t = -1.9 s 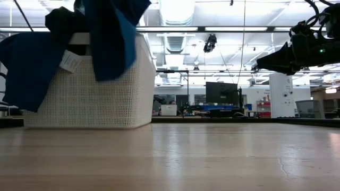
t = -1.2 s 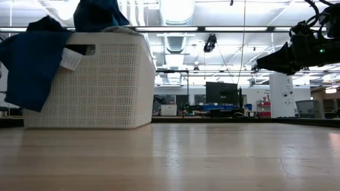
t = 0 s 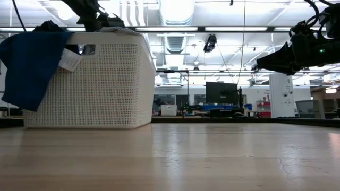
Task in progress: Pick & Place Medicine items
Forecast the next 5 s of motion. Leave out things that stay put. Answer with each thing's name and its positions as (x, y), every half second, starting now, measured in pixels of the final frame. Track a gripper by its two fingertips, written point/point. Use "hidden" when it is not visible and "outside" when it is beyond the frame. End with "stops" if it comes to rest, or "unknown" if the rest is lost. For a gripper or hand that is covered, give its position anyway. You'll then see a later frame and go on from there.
robot's left gripper: (105, 81)/(105, 81) (103, 82)/(106, 82) (103, 68)/(115, 65) (100, 35)/(111, 29) (96, 39)/(110, 34) (91, 40)/(107, 34) (96, 11)/(110, 2) (79, 11)/outside (43, 30)/(70, 26) (26, 54)/(58, 58) (25, 70)/(58, 74)

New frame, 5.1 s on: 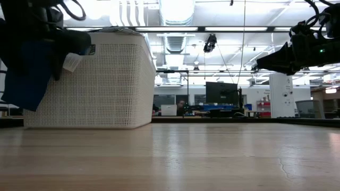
dark blue garment: (46, 64) (47, 65) (46, 65) (45, 64) (42, 60) (42, 54) (50, 40) (62, 27) (65, 23) stops
robot's left gripper: (26, 71)/(58, 75) (34, 73)/(64, 77) (35, 75)/(52, 78) (41, 76)/(45, 76) (38, 72)/(38, 73) (31, 42)/(32, 42) outside outside outside outside outside

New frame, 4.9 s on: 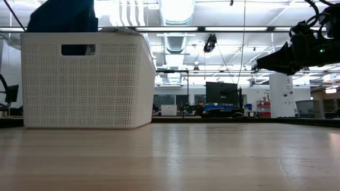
dark blue garment: (66, 23) (72, 26) (80, 33) (86, 43) (85, 49) stops
robot's left gripper: outside outside outside (132, 40)/(132, 40) (128, 66)/(128, 66) (127, 63)/(128, 63) (121, 49)/(130, 48) (117, 39)/(129, 35) (119, 13)/(126, 5) outside outside

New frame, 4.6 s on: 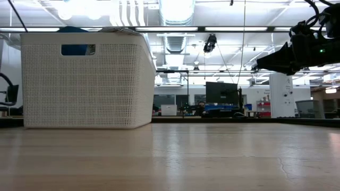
robot's left gripper: outside outside outside outside outside outside (17, 3)/outside outside stops

